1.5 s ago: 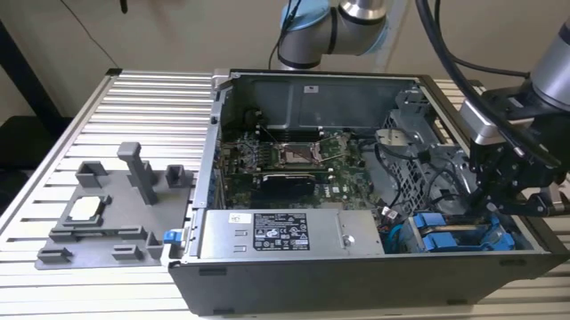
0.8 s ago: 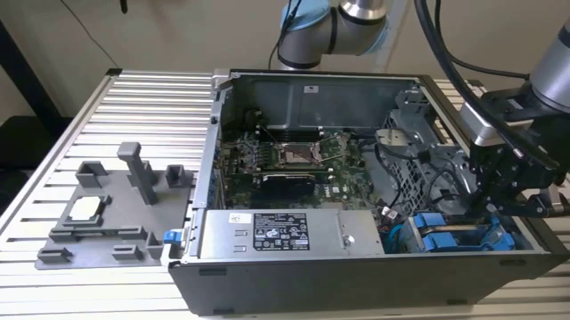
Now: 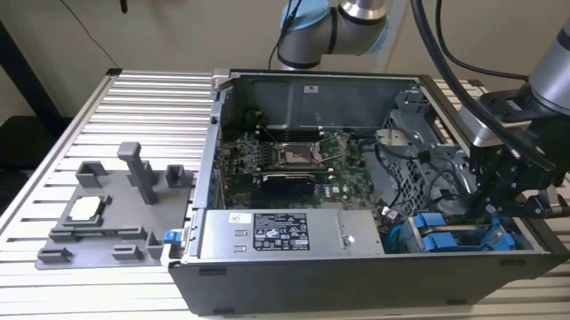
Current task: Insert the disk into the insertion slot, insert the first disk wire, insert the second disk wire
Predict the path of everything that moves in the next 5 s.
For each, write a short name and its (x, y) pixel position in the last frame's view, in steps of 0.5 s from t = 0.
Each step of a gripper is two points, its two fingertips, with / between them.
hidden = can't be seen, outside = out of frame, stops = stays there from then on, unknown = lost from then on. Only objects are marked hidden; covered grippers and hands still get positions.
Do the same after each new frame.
gripper: (475, 208)/(479, 214) (475, 208)/(479, 214) (474, 209)/(478, 215) (473, 210)/(477, 216) (472, 212)/(476, 218) (471, 211)/(475, 218) (471, 208)/(478, 218) (474, 205)/(480, 216) (478, 200)/(485, 211) (484, 194)/(491, 205) (490, 187)/(498, 198)

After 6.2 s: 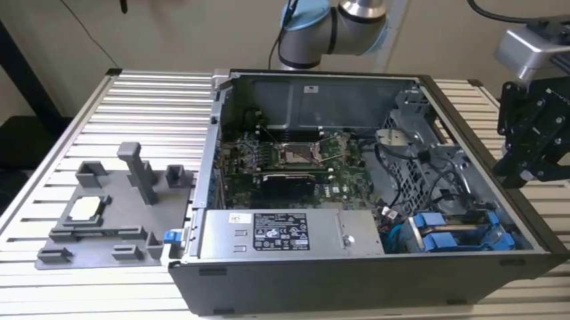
gripper: (501, 174)/(510, 186) (497, 168)/(505, 179) (490, 160)/(498, 170) (481, 150)/(488, 160) (473, 142)/(480, 151) (459, 140)/(465, 149) (444, 140)/(450, 149) (434, 142)/(440, 151) (432, 149)/(438, 158) (427, 151)/(433, 161) (422, 153)/(427, 162)

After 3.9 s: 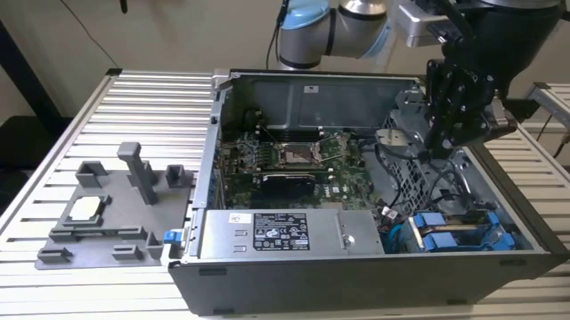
gripper: (432, 147)/(438, 157) (428, 151)/(434, 160) (423, 153)/(429, 162) (420, 152)/(425, 161) (421, 148)/(426, 157) (415, 144)/(421, 153) (416, 148)/(422, 156) (416, 150)/(422, 159) stops

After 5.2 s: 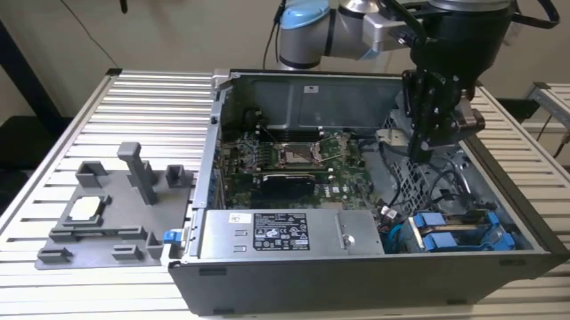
black disk power cable: (400, 156) (400, 156) (401, 158) (403, 161) (405, 163) (408, 166) (411, 166) (414, 166) (417, 165) stops
gripper: (416, 156)/(419, 161) (415, 157)/(418, 161) (416, 159)/(418, 162) (421, 168)/(423, 171) (425, 177)/(428, 181) (429, 184)/(432, 188) (433, 183)/(436, 187) (438, 181)/(440, 186) (442, 181)/(444, 186) stops

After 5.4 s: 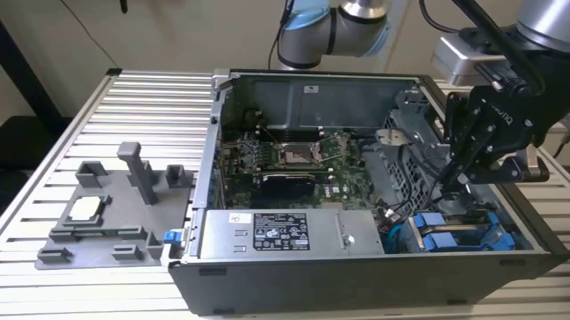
black disk power cable: (421, 166) (423, 167) (425, 167) (427, 168) (430, 169) stops
gripper: (447, 184)/(450, 188) (449, 185)/(452, 189) (453, 186)/(455, 190) (457, 186)/(459, 191) (461, 187)/(464, 191) (466, 188)/(469, 192) (470, 189)/(473, 194) (470, 191)/(473, 196) (466, 194)/(469, 198) stops

